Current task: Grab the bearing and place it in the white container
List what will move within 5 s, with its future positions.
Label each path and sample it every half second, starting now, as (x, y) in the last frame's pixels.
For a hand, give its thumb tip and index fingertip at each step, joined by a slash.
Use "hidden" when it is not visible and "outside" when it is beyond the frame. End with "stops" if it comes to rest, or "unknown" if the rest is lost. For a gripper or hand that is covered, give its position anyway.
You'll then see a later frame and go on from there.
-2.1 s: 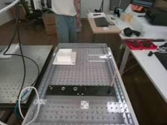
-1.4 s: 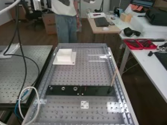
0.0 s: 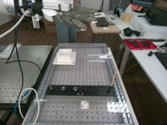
white and gray robot hand: (72, 18)/(98, 11) (69, 37)/(92, 31) (67, 53)/(89, 50) (66, 67)/(82, 66) (67, 77)/(79, 76) (69, 84)/(78, 84) (71, 87)/(78, 87) (72, 88)/(78, 88) stops
human hand in black glove on the left: outside outside (63, 1)/(66, 1) (63, 5)/(66, 6) (64, 9)/(67, 10) (65, 12)/(68, 13) (66, 14)/(69, 15) (66, 15)/(69, 16) (67, 15)/(69, 16) stops

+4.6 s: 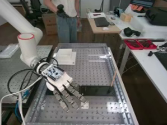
white and gray robot hand: (73, 89)/(78, 89) (73, 89)/(78, 89) (73, 89)/(78, 89) (73, 89)/(77, 89) (73, 89)/(77, 89) (74, 88)/(77, 89) (74, 82)/(77, 83) (73, 73)/(77, 74) (72, 64)/(76, 64) (68, 57)/(71, 57) (65, 54)/(68, 54)
human hand in black glove on the left: (67, 16)/(69, 17) (67, 16)/(69, 17) (67, 16)/(69, 17) (67, 17)/(69, 17) (67, 17)/(69, 17) (68, 16)/(69, 17) (67, 14)/(69, 14) (66, 10)/(68, 10) (65, 6)/(67, 6) (63, 5)/(65, 4) (61, 5)/(63, 5)
bare human hand on the right: (78, 25)/(78, 28) (78, 25)/(78, 28) (78, 25)/(78, 28) (78, 25)/(78, 28) (78, 25)/(78, 28) (78, 25)/(78, 28) (78, 25)/(78, 28) (77, 25)/(78, 28) (77, 25)/(78, 28) (75, 24)/(76, 27) (72, 23)/(73, 26)

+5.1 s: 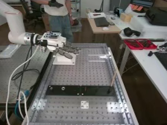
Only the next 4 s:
white and gray robot hand: (64, 54)/(68, 53) (62, 51)/(65, 51) (63, 53)/(66, 52) (63, 52)/(69, 51) (68, 45)/(81, 40) (77, 36)/(96, 26) (81, 34)/(102, 25) (82, 31)/(104, 23) (81, 29)/(103, 21)
bare human hand on the right: (71, 23)/(72, 26) (69, 23)/(70, 25) (70, 23)/(71, 25) (77, 21)/(78, 24) (90, 20)/(94, 21) (95, 21)/(101, 21) (93, 20)/(99, 20) outside outside

